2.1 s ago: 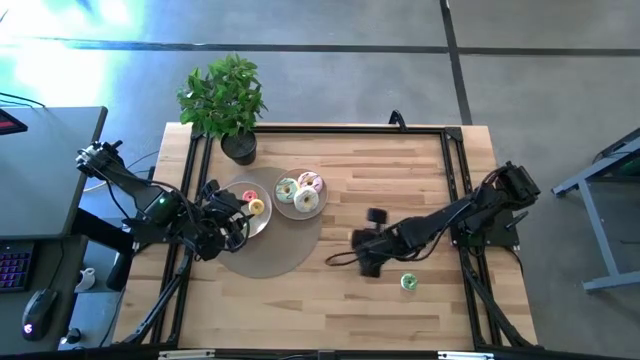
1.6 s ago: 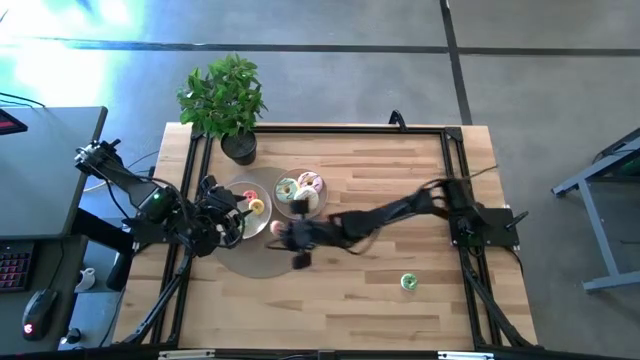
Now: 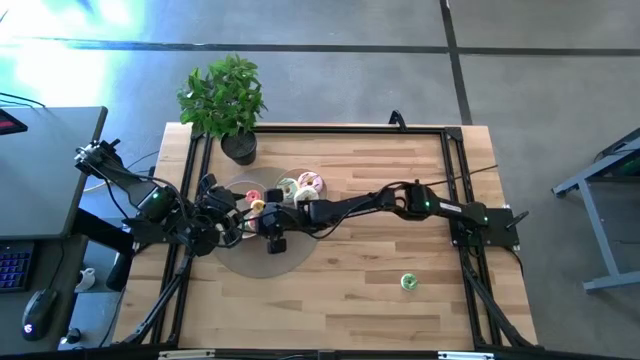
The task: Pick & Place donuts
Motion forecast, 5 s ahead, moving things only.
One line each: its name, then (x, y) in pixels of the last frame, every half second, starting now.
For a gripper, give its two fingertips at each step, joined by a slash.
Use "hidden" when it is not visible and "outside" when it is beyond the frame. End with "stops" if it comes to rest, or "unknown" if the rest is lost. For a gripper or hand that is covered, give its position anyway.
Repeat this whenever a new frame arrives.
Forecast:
small green donut: (409, 282) (409, 282) (409, 282) hidden hidden hidden (272, 212) (251, 205) (253, 208) (256, 211) hidden
robot's left gripper: (247, 196)/(252, 208) (247, 199)/(252, 210) (242, 199)/(248, 210) (242, 200)/(249, 210) (242, 200)/(249, 211) (243, 199)/(249, 209) (244, 199)/(250, 210) (237, 219)/(241, 230) (234, 213)/(240, 223) (227, 205)/(235, 213) (241, 206)/(249, 214)
robot's right gripper: (258, 226)/(258, 216) (314, 235)/(312, 226) (392, 269)/(393, 261) (416, 283)/(417, 275) (408, 281)/(408, 280) (339, 254)/(339, 253) (275, 201)/(276, 200) (247, 199)/(247, 199) (255, 206)/(256, 204) (258, 209)/(258, 207) (260, 213)/(261, 208)

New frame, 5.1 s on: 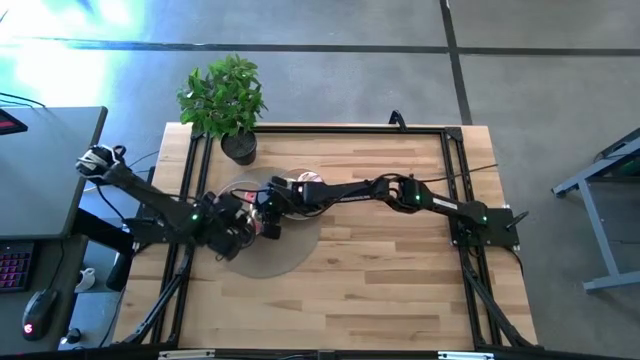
small pink donut: (256, 223) (255, 224) (253, 226) hidden hidden hidden hidden hidden (246, 212) stops
robot's left gripper: (242, 204)/(250, 212) (238, 215)/(246, 222) (228, 209)/(236, 215) (246, 214)/(254, 221) (248, 221)/(255, 228) (240, 210)/(248, 216) (240, 206)/(249, 212) (238, 205)/(247, 212) (252, 219)/(260, 227) (243, 223)/(251, 229) (245, 219)/(253, 227)
robot's right gripper: (259, 214)/(260, 208) (265, 216)/(265, 211) (264, 219)/(264, 214) (262, 225)/(262, 219) (263, 226)/(263, 221) (264, 227)/(264, 221) (258, 224)/(258, 219) (258, 225)/(258, 219) (254, 226)/(254, 221) (255, 226)/(255, 221) (272, 209)/(272, 203)

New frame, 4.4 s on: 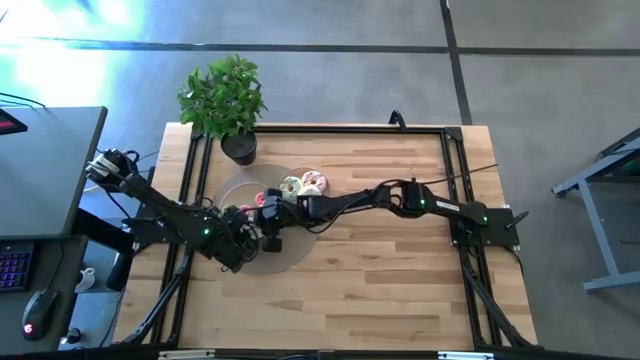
robot's left gripper: (243, 222)/(251, 229) (243, 221)/(251, 228) (238, 199)/(245, 207) (232, 192)/(236, 201) (248, 193)/(251, 202) (244, 182)/(246, 191) (254, 192)/(255, 202) (257, 201)/(257, 211) stops
robot's right gripper: (254, 226)/(255, 221) (264, 216)/(264, 211) (328, 187)/(329, 184) (368, 216)/(368, 215) (405, 219)/(405, 219) (407, 222)/(407, 221) (407, 225)/(406, 225) stops

